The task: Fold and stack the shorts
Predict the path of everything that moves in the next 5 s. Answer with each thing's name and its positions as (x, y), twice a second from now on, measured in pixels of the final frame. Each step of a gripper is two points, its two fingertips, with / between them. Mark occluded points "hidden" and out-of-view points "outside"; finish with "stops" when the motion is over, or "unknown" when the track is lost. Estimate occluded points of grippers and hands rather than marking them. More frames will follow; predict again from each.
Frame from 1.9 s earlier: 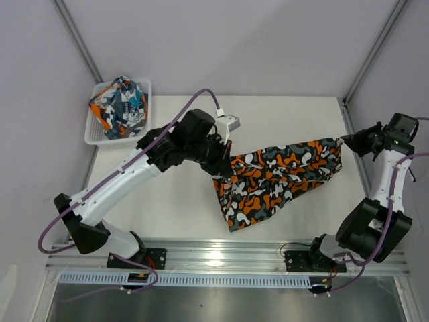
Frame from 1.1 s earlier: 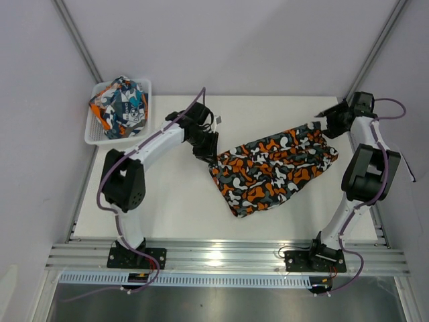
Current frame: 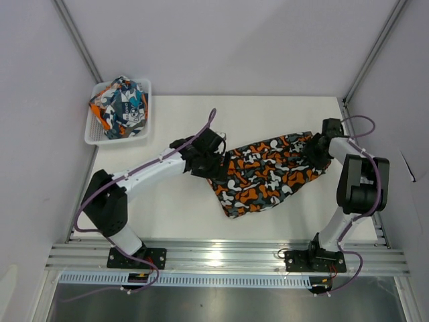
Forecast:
orange camouflage shorts: (265, 172) (250, 178) (235, 183) (235, 183) (233, 185) (234, 185) (238, 184) (238, 187) (237, 190) stops
robot's left gripper: (206, 176)/(225, 180) (202, 182)/(221, 187) (192, 203)/(210, 206) (196, 205)/(209, 209) (198, 217)/(205, 220) (205, 221)/(205, 221) (215, 223)/(215, 223) (215, 224)/(215, 224) (202, 199)/(217, 204) (193, 186)/(208, 190) (206, 177)/(218, 181)
robot's right gripper: (301, 157)/(311, 166) (269, 178)/(283, 184) (282, 156)/(297, 161) (281, 157)/(293, 161) (283, 165)/(291, 167) (292, 157)/(292, 157) (292, 152)/(292, 152) (296, 146)/(299, 147) (296, 139)/(304, 144) (263, 162)/(264, 162) (258, 176)/(258, 176)

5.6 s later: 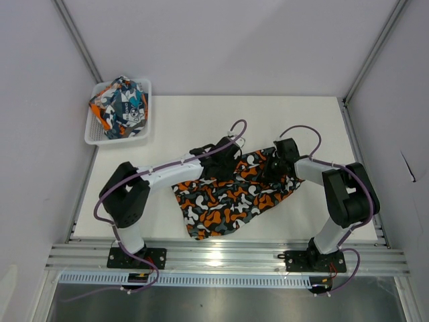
orange camouflage shorts: (237, 190) (236, 190) (234, 186) (234, 181) stops
robot's left gripper: (219, 169)/(229, 175) (226, 170)/(228, 172) (226, 151)/(226, 151) (225, 149)/(225, 149) (224, 141)/(226, 141) (222, 141)/(226, 143) (203, 140)/(215, 142) (187, 161)/(199, 159) (181, 163)/(192, 160) (181, 165)/(191, 162) (187, 167)/(197, 165)
robot's right gripper: (257, 180)/(257, 180) (257, 179)/(257, 179) (256, 179)/(256, 179) (255, 156)/(262, 159) (264, 143)/(269, 146) (261, 143)/(269, 148) (261, 139)/(275, 142) (267, 147)/(278, 158) (274, 144)/(279, 155) (275, 144)/(278, 153) (276, 151)/(276, 151)

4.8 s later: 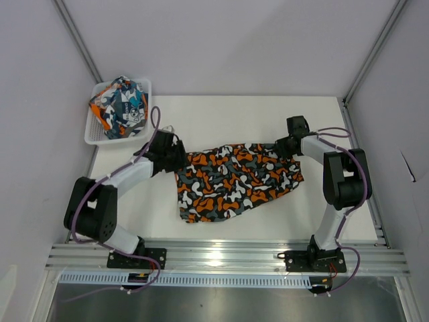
orange camouflage shorts: (234, 180) (234, 179) (237, 176) (242, 177) (246, 177) (247, 177) (248, 171) (243, 168) (241, 170) (244, 173) (244, 174)
robot's left gripper: (180, 167)/(190, 164) (201, 184)/(212, 184) (203, 212)/(213, 213) (221, 219)/(229, 221) (231, 225)/(240, 227) (226, 223)/(235, 225) (211, 206)/(220, 207) (194, 193)/(204, 192) (189, 173)/(199, 171) (195, 157)/(205, 156) (213, 165)/(223, 166)
robot's right gripper: (275, 151)/(275, 151) (277, 147)/(277, 147) (276, 141)/(276, 141) (276, 130)/(276, 130) (272, 124)/(273, 132) (281, 116)/(285, 127) (292, 121)/(301, 132) (296, 143)/(299, 146) (289, 184)/(289, 184) (284, 194)/(284, 194) (267, 191)/(276, 194)

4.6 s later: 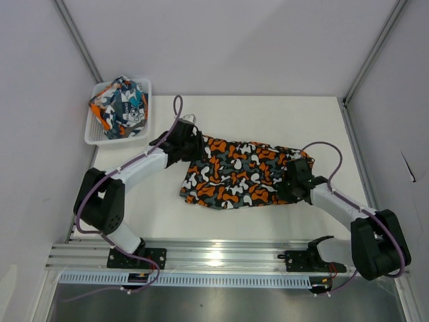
orange camouflage shorts: (244, 174) (244, 174) (244, 174) (235, 172) (201, 175) (192, 176) stops
robot's left gripper: (196, 157)/(206, 155) (218, 168)/(228, 170) (218, 173)/(229, 175) (212, 169)/(223, 170) (202, 167)/(213, 168) (218, 178)/(229, 182) (237, 184)/(248, 190) (237, 189)/(247, 195) (240, 190)/(250, 197) (245, 186)/(254, 193) (241, 186)/(250, 194)
robot's right gripper: (276, 197)/(276, 197) (275, 185)/(284, 189) (302, 174)/(320, 186) (290, 184)/(304, 191) (240, 192)/(261, 196) (256, 192)/(266, 197) (258, 194)/(262, 197) (256, 192)/(258, 195) (254, 194)/(254, 195) stops

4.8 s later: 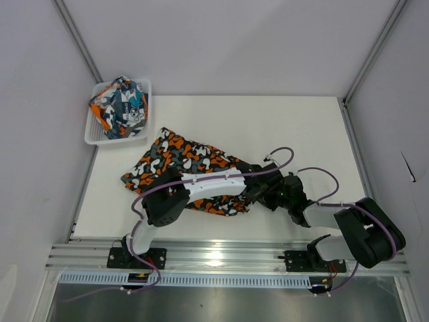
robot's left gripper: (241, 187)/(250, 194) (243, 189)/(246, 192) (240, 191)/(240, 191) (236, 197)/(236, 197) (234, 198)/(234, 198) (236, 208)/(238, 210) (234, 200)/(245, 209) (234, 179)/(252, 189) (219, 180)/(237, 186) (235, 179)/(252, 185) (236, 183)/(252, 189)
robot's right gripper: (253, 195)/(253, 195) (253, 195)/(253, 195) (254, 195)/(254, 195) (254, 193)/(254, 193) (254, 191)/(254, 191) (254, 190)/(254, 190) (261, 184)/(267, 194) (262, 185)/(271, 199) (249, 194)/(259, 206) (240, 194)/(249, 208) (238, 195)/(246, 208)

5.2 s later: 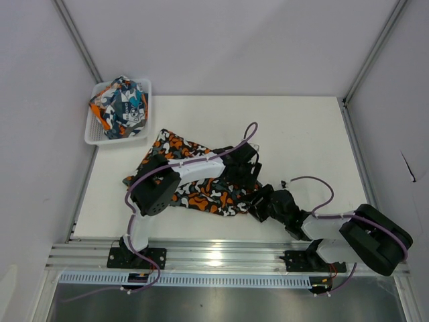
orange camouflage shorts: (192, 176) (192, 176) (192, 176) (194, 177) (195, 177) (196, 178) (197, 178) (198, 178) (199, 178) (205, 181) (212, 183)
robot's left gripper: (237, 183)/(253, 188) (237, 177)/(254, 183) (219, 186)/(237, 198) (229, 195)/(245, 212) (235, 195)/(250, 212) (245, 205)/(248, 209) (246, 205)/(246, 205) (247, 205)/(247, 205) (248, 206)/(248, 206) (238, 192)/(253, 207) (182, 158)/(202, 156)
robot's right gripper: (241, 197)/(246, 207) (243, 203)/(244, 204) (250, 197)/(251, 198) (251, 197)/(252, 198) (252, 197)/(253, 198) (253, 199)/(254, 200) (252, 198)/(258, 205) (252, 196)/(260, 209) (252, 194)/(255, 200) (260, 195)/(260, 196) (265, 195)/(266, 195)

